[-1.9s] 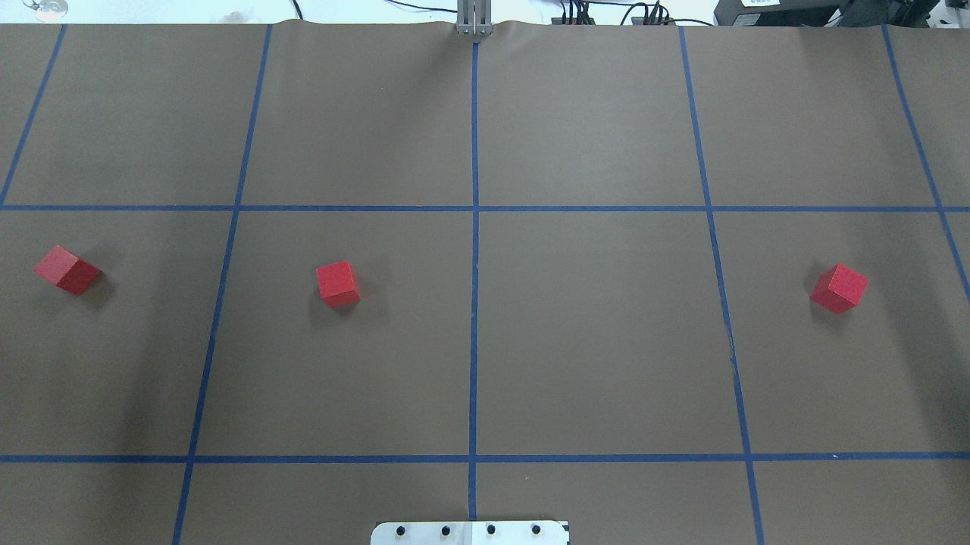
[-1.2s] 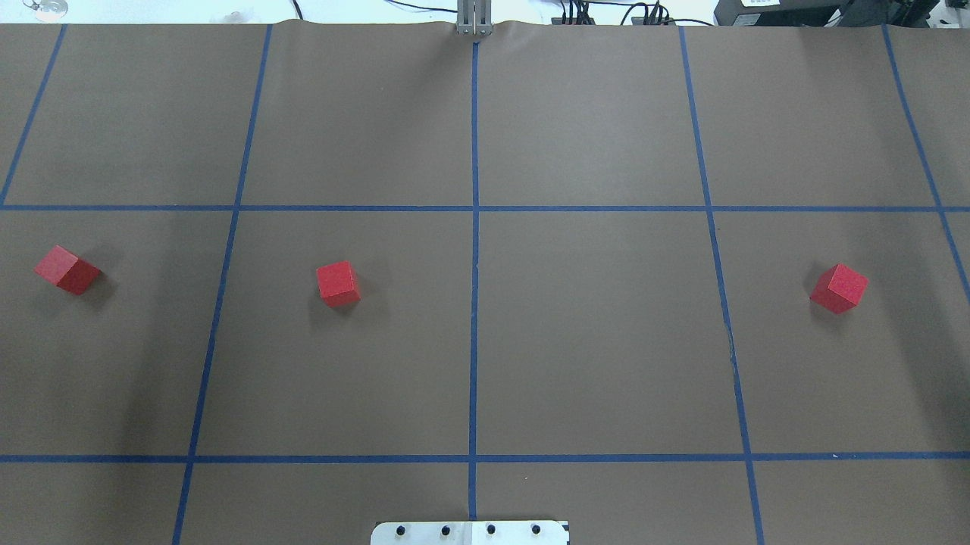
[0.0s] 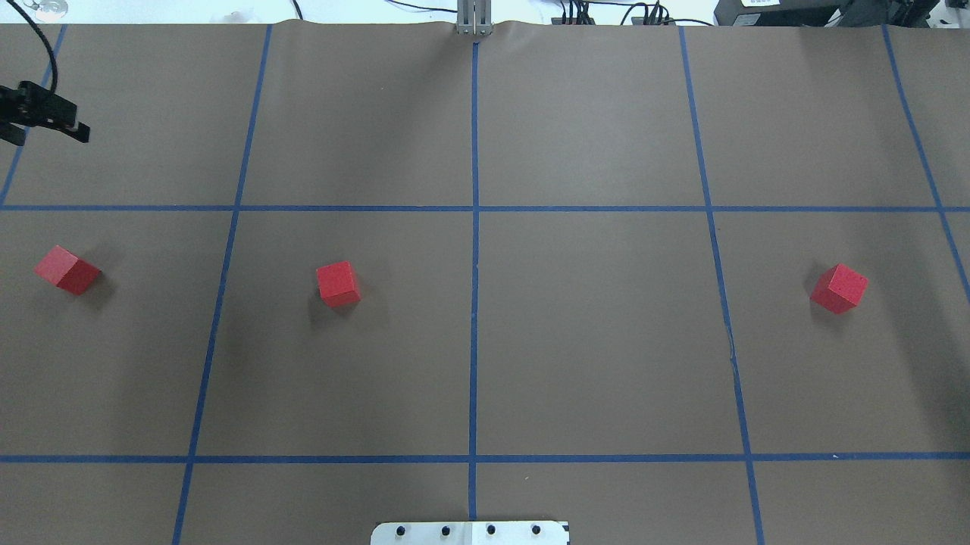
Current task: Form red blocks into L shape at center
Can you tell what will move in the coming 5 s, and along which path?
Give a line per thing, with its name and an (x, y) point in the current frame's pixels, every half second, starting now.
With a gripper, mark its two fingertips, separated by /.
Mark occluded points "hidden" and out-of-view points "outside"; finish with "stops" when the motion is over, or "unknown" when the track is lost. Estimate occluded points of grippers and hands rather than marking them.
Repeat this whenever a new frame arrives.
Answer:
red block: (338, 283) (338, 283) (338, 283) (338, 283) (338, 283) (346, 280) (384, 259) (426, 236) (467, 212) (471, 214) (473, 218)
robot's left gripper: (33, 142)/(93, 139) (196, 220)/(255, 207) (281, 251)/(337, 235) (311, 272)/(365, 259) (311, 277)/(361, 265) (327, 273)/(359, 266) (383, 230)/(416, 226) (450, 193)/(481, 193) (452, 198)/(483, 198) (454, 204)/(485, 205) (455, 207)/(486, 207)

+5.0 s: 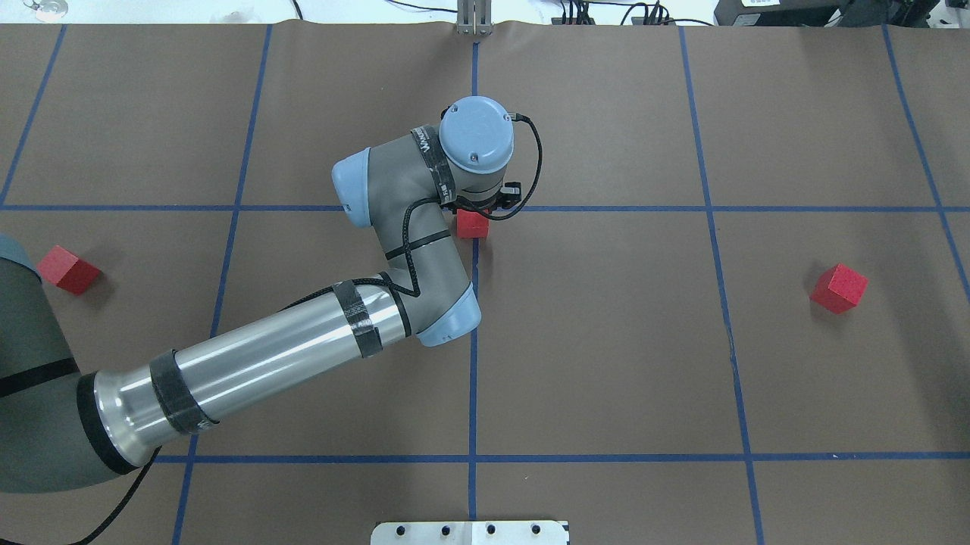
robot's left gripper: (455, 207)/(486, 207) (453, 207)/(487, 207) (445, 204)/(497, 204) (432, 175)/(485, 174) (347, 147)/(403, 147) (242, 123)/(299, 126) (232, 120)/(289, 123) stops
robot's right gripper: outside outside outside outside (905, 208)/(961, 201) (856, 256)/(902, 236) (848, 288)/(885, 256) (827, 295)/(860, 260) (821, 296)/(852, 260) (825, 300)/(856, 265) (822, 304)/(852, 269)

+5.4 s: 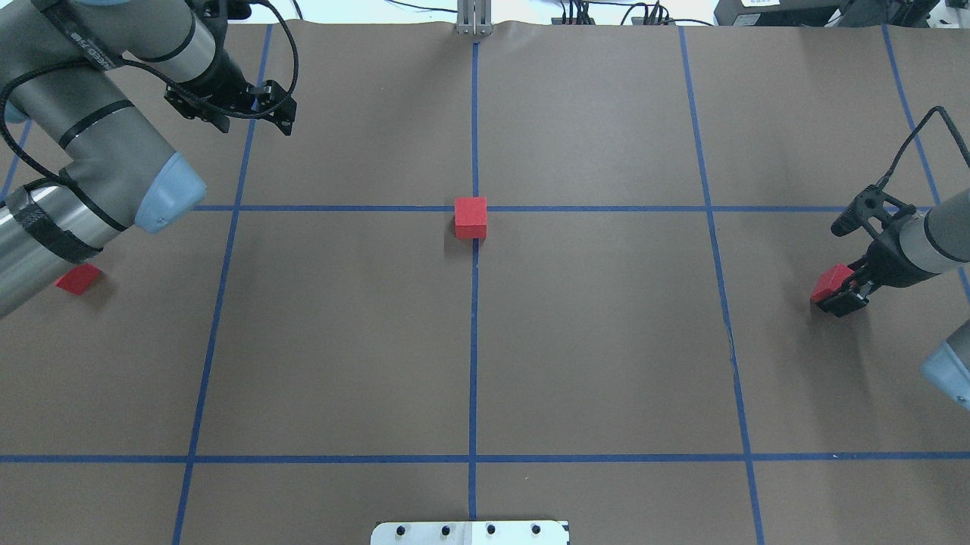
red block: (838, 288) (837, 288) (838, 284) (781, 267) (714, 249) (645, 237) (567, 263) (489, 288) (478, 275) (476, 264) (474, 257)
robot's left gripper: (230, 127)/(287, 130) (231, 127)/(288, 130) (231, 128)/(288, 131) (226, 129)/(283, 132) (204, 136)/(261, 143) (192, 144)/(248, 152) (188, 147)/(243, 156) stops
robot's right gripper: (822, 305)/(850, 272) (826, 307)/(851, 274) (829, 297)/(845, 275) (826, 255)/(845, 238) (746, 220)/(768, 209) (619, 245)/(649, 235) (530, 290)/(563, 282) (472, 288)/(506, 283) (461, 275)/(495, 274) (463, 262)/(496, 263) (458, 255)/(490, 256)

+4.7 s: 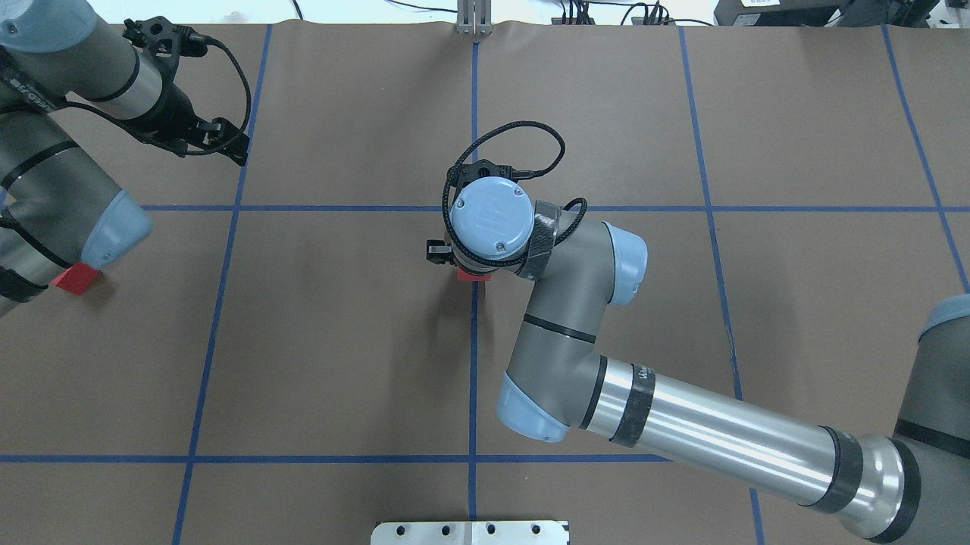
red block: (474, 260) (474, 254) (474, 248) (474, 247) (474, 244) (474, 241) stops
robot's right gripper: (460, 259)/(492, 260) (461, 252)/(493, 252) (461, 246)/(493, 247) (460, 245)/(491, 246) (461, 242)/(492, 243) (460, 241)/(491, 241) (459, 236)/(490, 236) (460, 234)/(491, 235) (460, 233)/(492, 233) (457, 232)/(496, 232) (456, 227)/(497, 227)

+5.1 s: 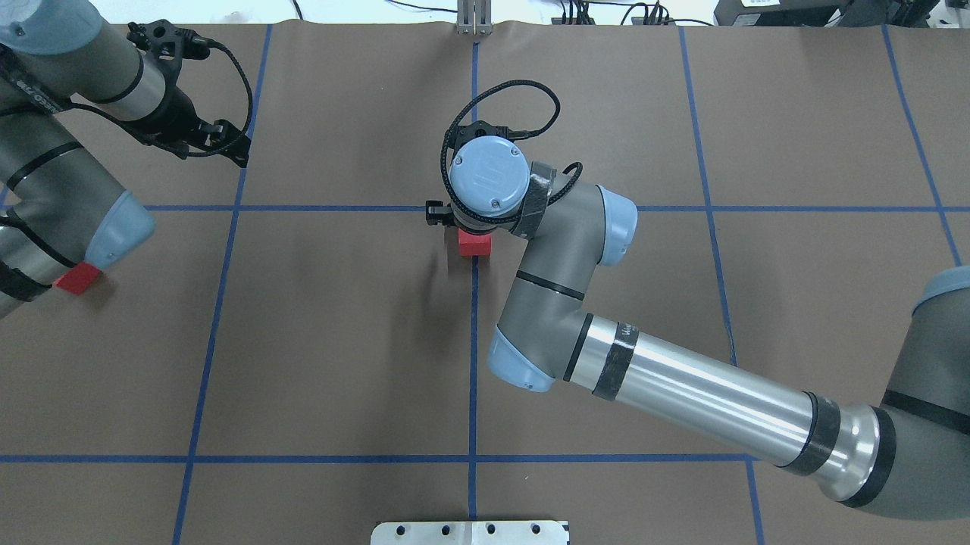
robot's left gripper: (189, 153)/(243, 161) (184, 150)/(238, 159) (129, 166)/(181, 180) (34, 203)/(83, 218) (24, 206)/(74, 216) (47, 210)/(94, 226) (50, 213)/(94, 233) (4, 207)/(53, 227) (3, 218)/(53, 229) (19, 230)/(68, 240) (52, 246)/(98, 257)
robot's right gripper: (453, 221)/(498, 221) (452, 196)/(508, 196) (492, 170)/(547, 168) (538, 166)/(593, 164) (548, 172)/(603, 170) (552, 177)/(606, 175) (554, 183)/(607, 181) (552, 188)/(606, 186) (551, 192)/(605, 189) stops

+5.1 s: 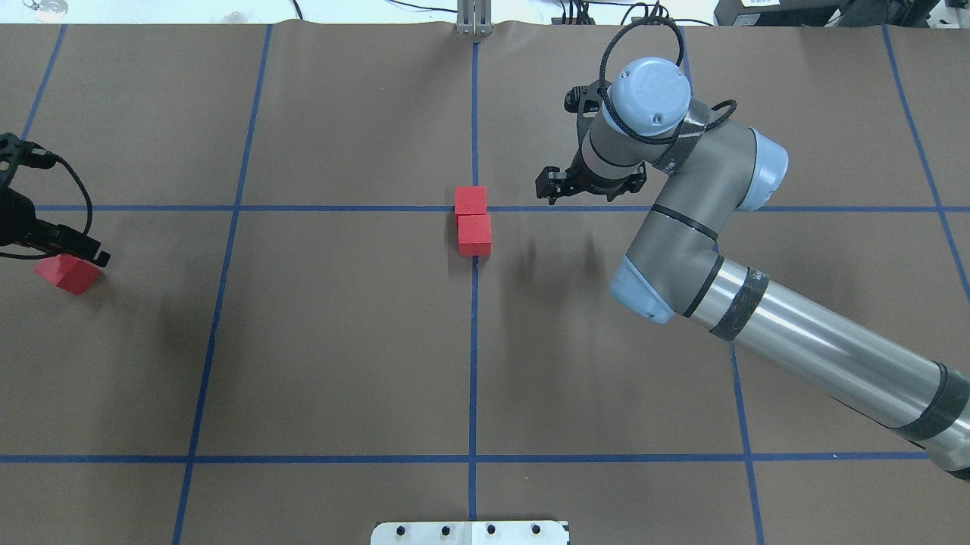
red block: (68, 269) (68, 269) (68, 269) (68, 269) (68, 269) (68, 269) (68, 269) (68, 269) (60, 271) (75, 252) (115, 226)
robot's left gripper: (58, 249)/(104, 260) (57, 245)/(101, 261) (44, 214)/(91, 233) (34, 210)/(84, 232) (43, 223)/(92, 245) (53, 237)/(100, 260) (56, 247)/(101, 271) (54, 251)/(97, 274) (57, 259)/(83, 273) (68, 243)/(103, 248) (104, 223)/(141, 218)
robot's right gripper: (553, 199)/(606, 196) (556, 203)/(609, 200) (556, 207)/(609, 203) (558, 211)/(610, 207) (559, 216)/(611, 211) stops

